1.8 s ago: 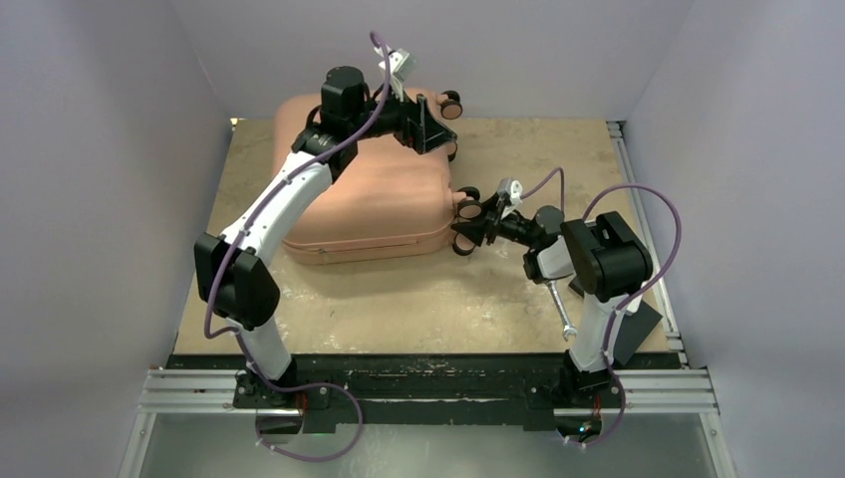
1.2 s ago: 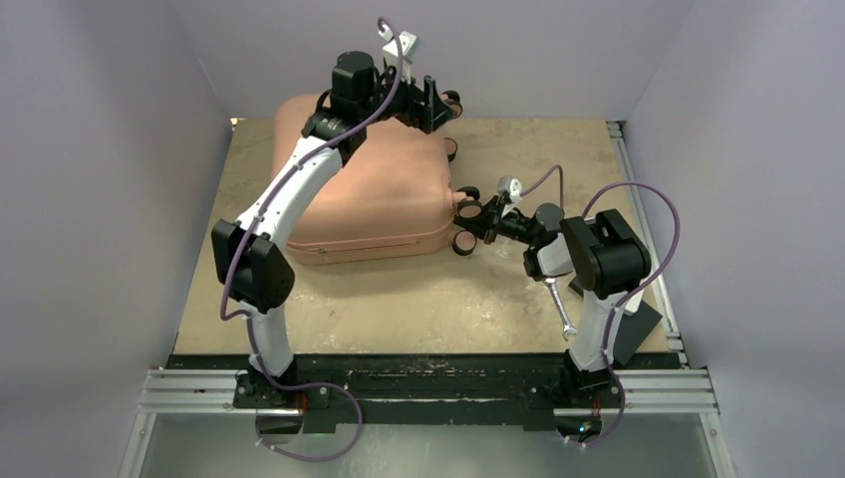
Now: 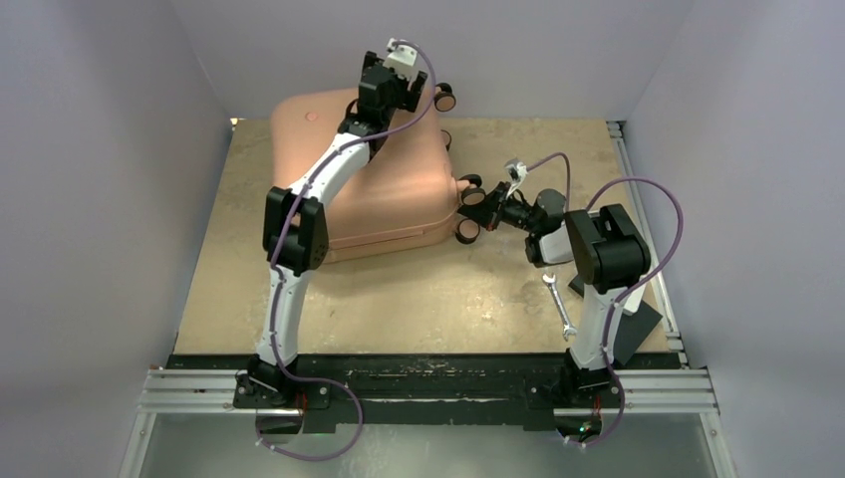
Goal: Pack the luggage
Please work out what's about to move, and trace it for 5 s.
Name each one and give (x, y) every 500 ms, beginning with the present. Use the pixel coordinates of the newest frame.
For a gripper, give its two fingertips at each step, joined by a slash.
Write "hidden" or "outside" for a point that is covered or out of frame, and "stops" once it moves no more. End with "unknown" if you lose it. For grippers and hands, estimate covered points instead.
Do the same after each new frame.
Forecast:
pink hard-shell suitcase: (366, 173) (366, 170) (366, 170) (366, 170) (365, 172) (363, 178) (363, 184) (358, 191) (353, 194) (355, 194) (361, 192)
robot's left gripper: (381, 74)/(414, 87) (430, 98)/(456, 123) (447, 109)/(466, 135) (457, 122)/(468, 148) (464, 137)/(470, 160) (469, 160)/(472, 183) (468, 192)/(469, 214) (449, 229)/(449, 248) (410, 226)/(411, 252) (342, 156)/(359, 175) (260, 85)/(286, 92)
robot's right gripper: (460, 206)/(460, 206) (461, 203)/(461, 203) (461, 203)/(462, 203) (461, 203)/(462, 203) (461, 204)/(461, 204) (461, 206)/(461, 206) (461, 180)/(461, 180) (466, 179)/(466, 179) (469, 194)/(470, 194) (472, 192)/(472, 192) (475, 177)/(475, 177)

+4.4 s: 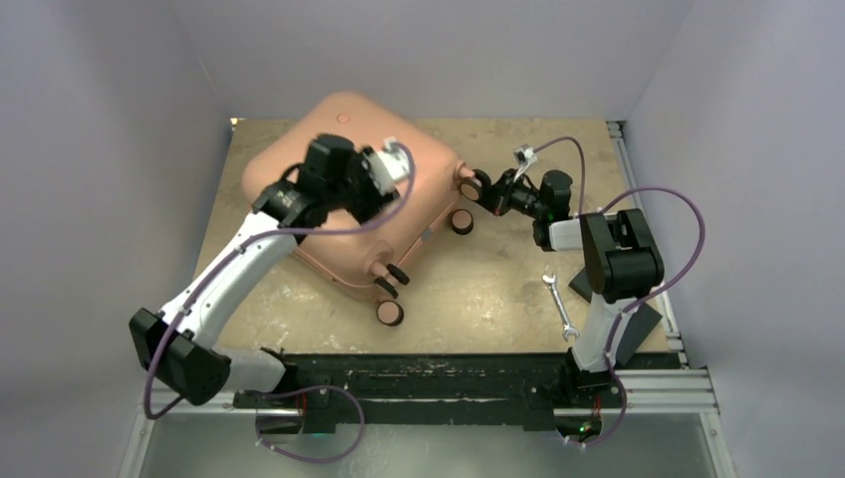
pink hard-shell suitcase: (354, 194) (360, 192) (364, 190) (365, 190) (370, 190) (372, 190) (374, 190) (374, 190) (374, 190) (372, 190) (366, 192)
robot's left gripper: (368, 180)/(382, 203) (274, 94)/(299, 103) (239, 97)/(272, 103) (226, 116)/(255, 123) (255, 120)/(282, 128) (276, 109)/(306, 118) (298, 48)/(340, 69) (475, 191)/(465, 237) (457, 237)/(439, 277) (441, 253)/(433, 271) (415, 268)/(407, 287)
robot's right gripper: (472, 194)/(473, 193) (475, 177)/(475, 177) (475, 177)/(475, 177) (477, 176)/(477, 176) (475, 172)/(476, 172) (474, 173)/(474, 173) (475, 175)/(475, 175) (474, 175)/(475, 175) (474, 175)/(475, 175) (475, 175)/(475, 175) (479, 187)/(479, 186)

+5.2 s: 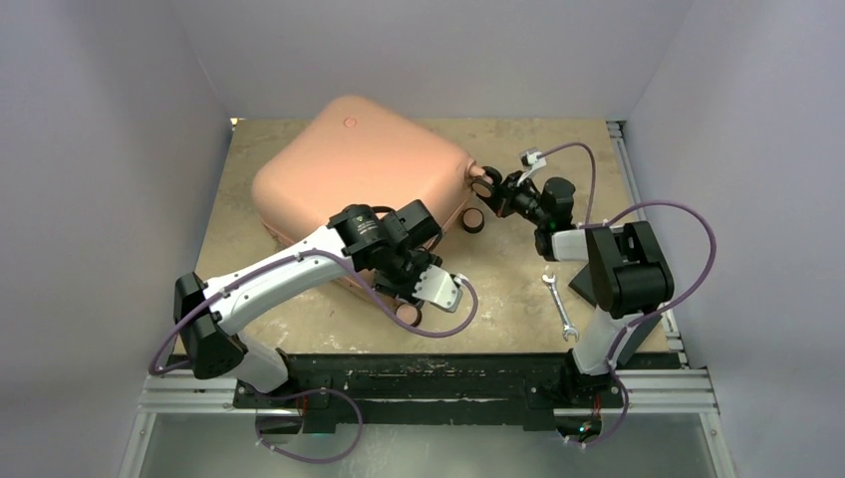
pink hard-shell suitcase: (362, 193) (358, 196) (357, 197) (357, 197) (357, 197) (357, 197) (357, 197) (357, 197) (367, 198) (384, 198) (397, 197)
robot's left gripper: (405, 275)/(396, 294) (404, 275)/(395, 294) (403, 275)/(395, 294) (403, 274)/(394, 293) (391, 235)/(381, 278) (270, 168)/(304, 205) (161, 200)/(210, 203) (188, 225)/(227, 226) (202, 220)/(237, 223) (237, 166)/(268, 174) (278, 131)/(308, 143)
robot's right gripper: (481, 190)/(481, 190) (471, 172)/(471, 172) (453, 157)/(453, 157) (434, 152)/(434, 152) (428, 150)/(428, 150) (428, 150)/(428, 150) (426, 150)/(426, 150) (425, 151)/(425, 151) (429, 161)/(429, 160) (458, 185)/(458, 185) (474, 206)/(474, 206)

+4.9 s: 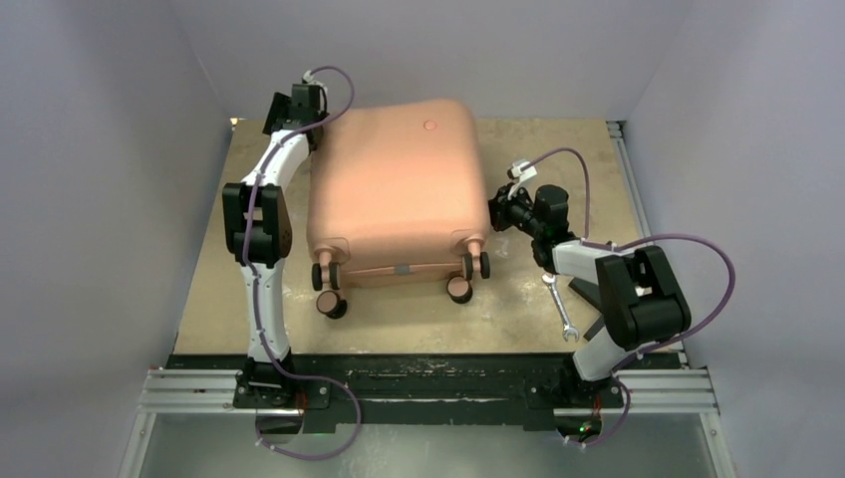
pink hard-shell suitcase: (397, 197) (397, 201) (397, 201) (350, 210) (331, 212) (330, 211) (330, 211) (330, 211) (330, 211) (330, 211) (343, 209)
robot's left gripper: (278, 131)/(308, 142) (273, 100)/(312, 117) (299, 127)/(338, 157) (360, 112)/(390, 151) (443, 175)/(453, 217) (429, 168)/(441, 205) (428, 231)/(426, 265) (429, 258)/(422, 287) (320, 145)/(352, 179) (163, 167)/(213, 166) (170, 180)/(212, 180)
robot's right gripper: (474, 207)/(474, 206) (479, 202)/(479, 202) (475, 198)/(475, 198) (434, 221)/(434, 221) (425, 226)/(426, 226) (429, 209)/(429, 208) (429, 187)/(429, 187) (422, 154)/(422, 154) stops

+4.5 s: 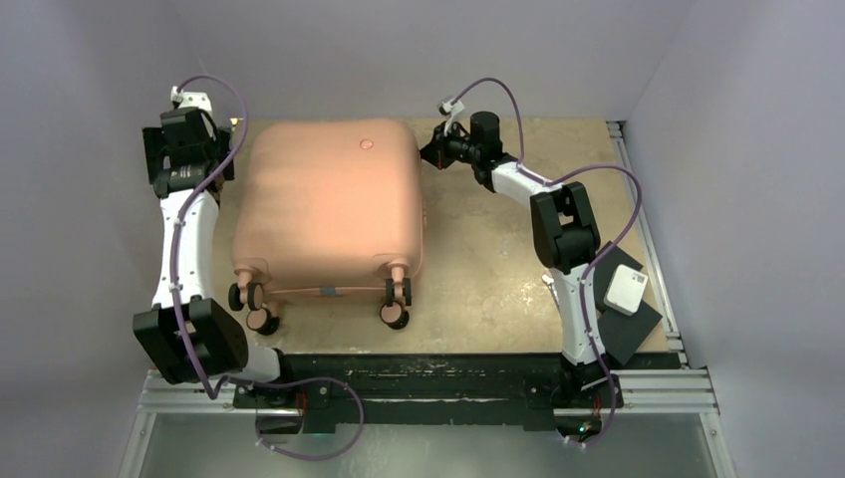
pink hard-shell suitcase: (330, 211) (344, 209) (357, 206) (394, 207) (426, 210) (426, 210) (426, 210) (423, 208) (413, 200) (401, 189) (397, 184)
robot's left gripper: (162, 168)/(212, 166) (172, 181)/(214, 182) (209, 158)/(247, 165) (309, 120)/(342, 135) (292, 124)/(330, 140) (304, 193)/(336, 222) (311, 230)/(339, 255) (311, 232)/(326, 241) (294, 210)/(308, 220) (286, 186)/(299, 198) (281, 178)/(294, 190)
robot's right gripper: (420, 153)/(420, 153) (420, 153)/(420, 152) (433, 154)/(433, 154) (507, 167)/(508, 167) (529, 179)/(529, 179) (528, 179)/(529, 179) (529, 180)/(529, 179) (525, 181)/(526, 181) (522, 184)/(522, 184) (508, 165)/(508, 164) (507, 136)/(516, 130)

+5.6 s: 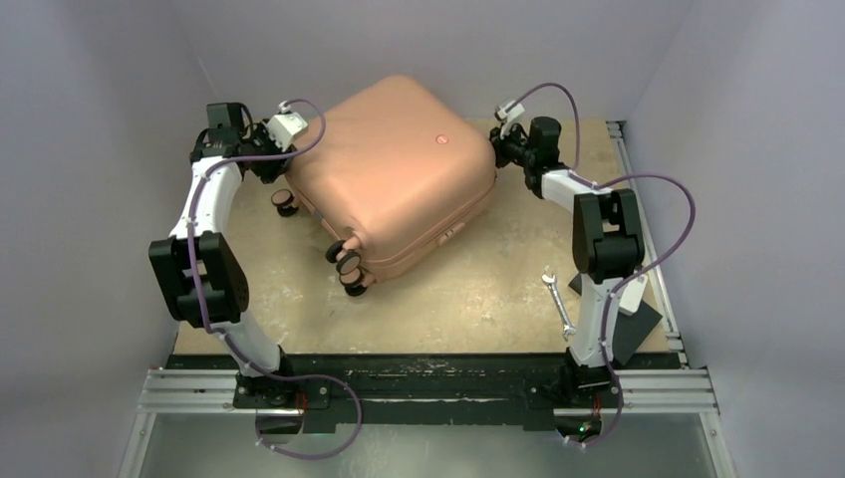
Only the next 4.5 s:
pink hard-shell suitcase: (389, 180) (376, 187) stops
robot's left gripper: (273, 157)/(285, 169) (248, 150)/(274, 170) (237, 142)/(277, 160) (249, 151)/(289, 169) (247, 157)/(290, 177) (251, 158)/(293, 178) (254, 161)/(296, 181) (256, 163)/(297, 183) (262, 186)/(299, 213) (273, 228)/(298, 265)
robot's right gripper: (476, 148)/(478, 146) (465, 186)/(467, 183) (465, 220)/(470, 207) (464, 247)/(465, 231) (467, 251)/(467, 236) (470, 272)/(470, 259) (463, 261)/(463, 248) (461, 253)/(461, 251) (467, 250)/(467, 249) (475, 239)/(475, 239)

